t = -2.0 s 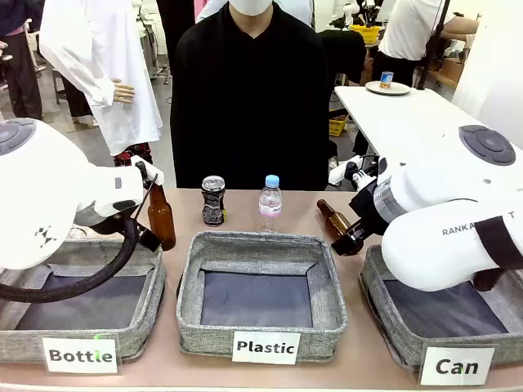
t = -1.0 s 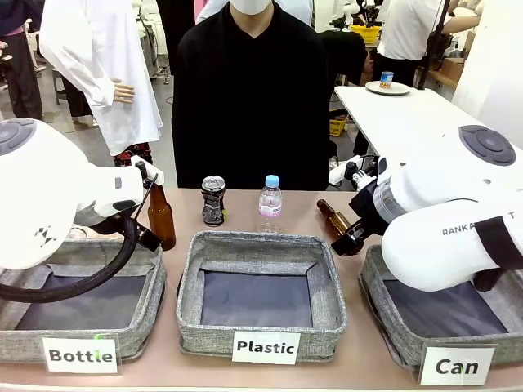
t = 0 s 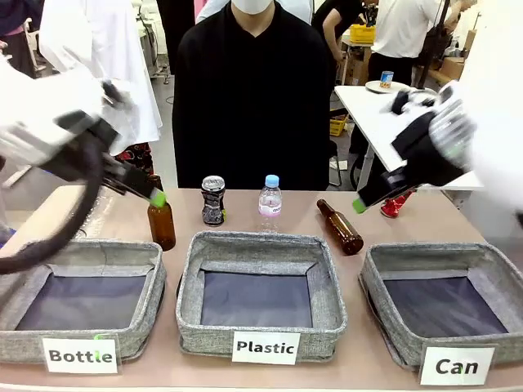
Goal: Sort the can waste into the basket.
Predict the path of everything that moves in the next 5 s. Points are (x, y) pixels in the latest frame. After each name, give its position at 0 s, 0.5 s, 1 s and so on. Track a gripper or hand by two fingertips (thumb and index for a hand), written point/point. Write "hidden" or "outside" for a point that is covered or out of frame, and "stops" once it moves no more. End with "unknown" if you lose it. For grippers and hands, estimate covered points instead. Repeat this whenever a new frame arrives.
large clear plastic bottle: (92, 208) (92, 208) (92, 208) (92, 208) (92, 209) (98, 179) (104, 150) (164, 134) (259, 234) (264, 287) (264, 287)
left gripper: (164, 202)/(158, 185) (17, 167)/(2, 176) outside outside outside outside outside outside outside outside outside
right gripper: (355, 208)/(360, 194) (450, 144)/(471, 157) outside outside outside outside (444, 202)/(463, 181) (441, 203)/(459, 182) (442, 206)/(455, 186) (410, 210)/(420, 190) (391, 209)/(404, 191)
hand on the left: outside outside outside (195, 163)/(187, 173) (97, 180)/(74, 183) (111, 164)/(80, 161) (125, 148)/(86, 139) (173, 111)/(149, 135) (266, 216)/(276, 232) (265, 233)/(273, 252) (252, 105)/(249, 117)

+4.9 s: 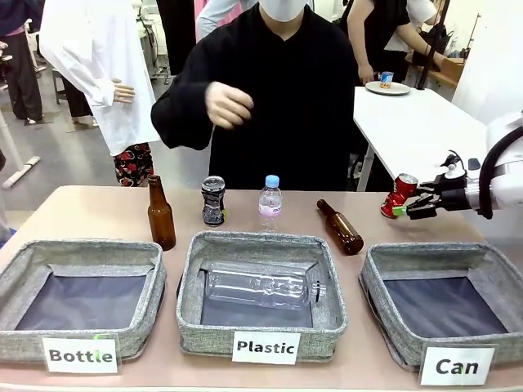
crushed red can: (399, 196) (398, 196) (406, 190) (413, 184) (427, 187) (466, 229) (476, 271) (445, 299) (434, 302) stops
dark brown glass bottle: (341, 228) (341, 228) (341, 228) (341, 228) (341, 228) (341, 228) (341, 228) (341, 224) (315, 189) (273, 155) (201, 139)
right gripper: (393, 212)/(405, 192) (385, 201)/(399, 188) (393, 194)/(405, 181) (401, 186)/(410, 174) (415, 190)/(421, 178) (457, 239)/(453, 224) (485, 271)/(470, 251) (494, 274)/(465, 245) (476, 238)/(445, 216) (451, 170)/(431, 179) (442, 142)/(428, 165)
hand on the left: (252, 105)/(249, 117) outside outside outside outside outside outside outside (253, 153)/(244, 155) (262, 145)/(258, 152) (206, 135)/(198, 146)
hand on the right: outside outside outside outside outside outside (304, 183)/(312, 190) (324, 217)/(347, 221) (308, 178)/(321, 195) (278, 138)/(274, 164) (262, 137)/(253, 159)

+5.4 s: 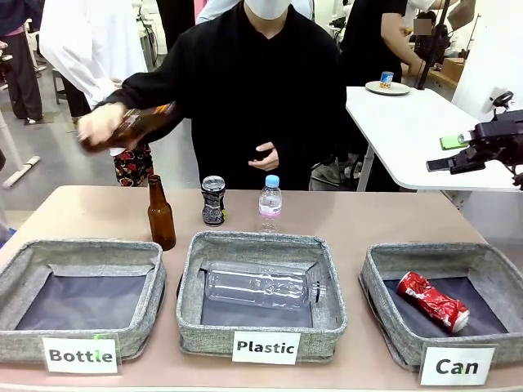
dark brown glass bottle: (127, 129) (70, 262) (76, 292) (79, 289) stops
brown glass bottle: (160, 215) (160, 215) (160, 215) (160, 215) (160, 215) (160, 215) (160, 215) (160, 215) (160, 215) (159, 214) (141, 210)
left gripper: outside outside outside outside (4, 202)/(29, 228) (25, 185)/(48, 212) (56, 161)/(65, 169) (84, 150)/(83, 137) (84, 145)/(84, 132) (43, 130)/(50, 126) outside
hand on the left: (123, 127)/(106, 140) (82, 247)/(57, 274) (84, 265)/(70, 281) (165, 213)/(157, 222) (230, 171)/(226, 176) (231, 172)/(227, 177) (232, 172)/(228, 177) (215, 174)/(210, 179) (183, 195)/(156, 203) (177, 216)/(146, 221) (152, 205)/(127, 220)
hand on the right: (257, 149)/(249, 163) (257, 153)/(250, 167) (254, 154)/(248, 170) (246, 158)/(242, 169) (241, 162)/(237, 168) (242, 163)/(239, 169) (247, 163)/(244, 169) (258, 162)/(255, 169) (264, 160)/(261, 169) stops

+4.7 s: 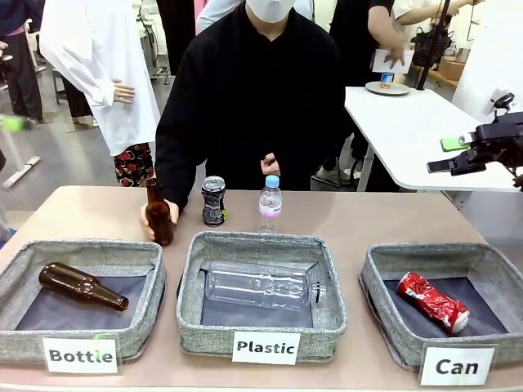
dark brown glass bottle: (82, 287) (82, 287) (82, 287) (69, 298) (59, 306) stops
brown glass bottle: (159, 213) (129, 208) (109, 265) (103, 276) (99, 285) stops
small water bottle with blue cap: (270, 206) (270, 206) (270, 206) (270, 206) (270, 206) (270, 206) (270, 206) (270, 206) (274, 208) (282, 215) (290, 222)
left gripper: (23, 124)/(33, 124) outside (11, 179)/(41, 166) outside outside (31, 161)/(53, 148) (133, 180)/(137, 164) (163, 191)/(164, 173) (152, 188)/(152, 169) (118, 185)/(122, 164) (84, 181)/(91, 158)
hand on the left: (174, 222)/(147, 225) (137, 194)/(114, 216) (110, 250)/(92, 278) (131, 215)/(119, 231) (147, 187)/(141, 194) outside outside outside outside outside outside
hand on the right: (266, 161)/(262, 169) (265, 161)/(261, 169) (266, 161)/(263, 169) (264, 160)/(261, 169) (261, 160)/(258, 168) (252, 159)/(250, 167) (244, 158)/(242, 167) (251, 161)/(252, 169) (264, 174)/(270, 182) (275, 197)/(283, 206) (287, 221)/(296, 230)

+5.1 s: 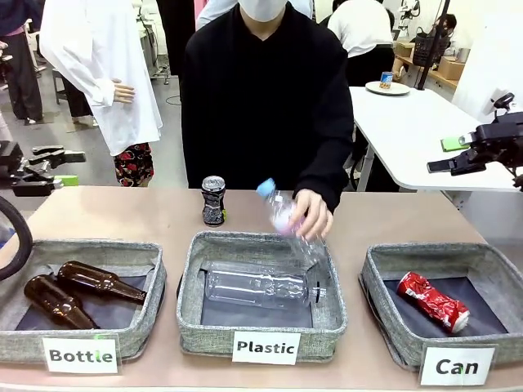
small water bottle with blue cap: (292, 223) (277, 290) (267, 316) stops
crushed black can: (213, 201) (213, 201) (213, 201) (213, 201) (213, 201) (214, 201) (209, 195) (184, 180) (127, 171) (130, 177) (208, 182)
left gripper: (78, 180)/(85, 157) (128, 183)/(131, 163) (180, 193)/(177, 174) (202, 204)/(199, 186) (212, 212)/(210, 194) (220, 208)/(216, 194) (217, 200)/(212, 189) (192, 186)/(189, 175) (135, 176)/(133, 163) (138, 183)/(137, 169) (215, 190)/(219, 176)
right gripper: (441, 145)/(427, 167) (441, 145)/(427, 167) (441, 145)/(427, 167) (441, 145)/(427, 167) (441, 145)/(427, 167) (441, 145)/(427, 167) (441, 145)/(427, 167) (441, 145)/(427, 167) (441, 145)/(427, 167) (442, 146)/(429, 168) (448, 151)/(436, 172)
hand on the right: (289, 225)/(299, 234) (280, 258)/(293, 266) (284, 206)/(292, 211) outside outside outside outside outside outside outside outside

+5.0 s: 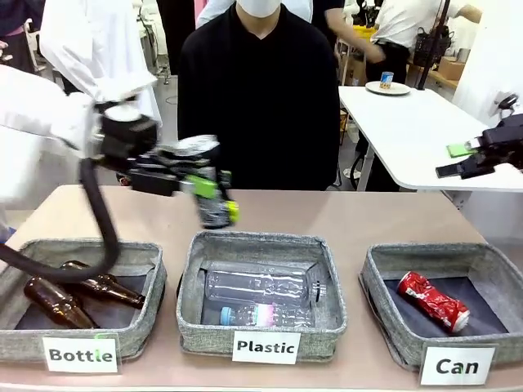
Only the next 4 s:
crushed red can: (433, 302) (433, 302) (433, 302) (433, 302) (434, 301) (438, 296) (442, 296) (446, 296) (448, 296)
crushed black can: (208, 182) (410, 237) (451, 247) (450, 258) (441, 286) (413, 304) stops
left gripper: (215, 190)/(219, 176) (430, 247)/(426, 230) (468, 262)/(462, 247) (467, 268)/(462, 252) (462, 277)/(456, 252) (442, 264)/(426, 238) (328, 219)/(315, 212) (215, 173)/(204, 187) (147, 146)/(138, 172)
right gripper: (448, 151)/(436, 172) outside outside outside outside outside outside outside (374, 162)/(369, 195)

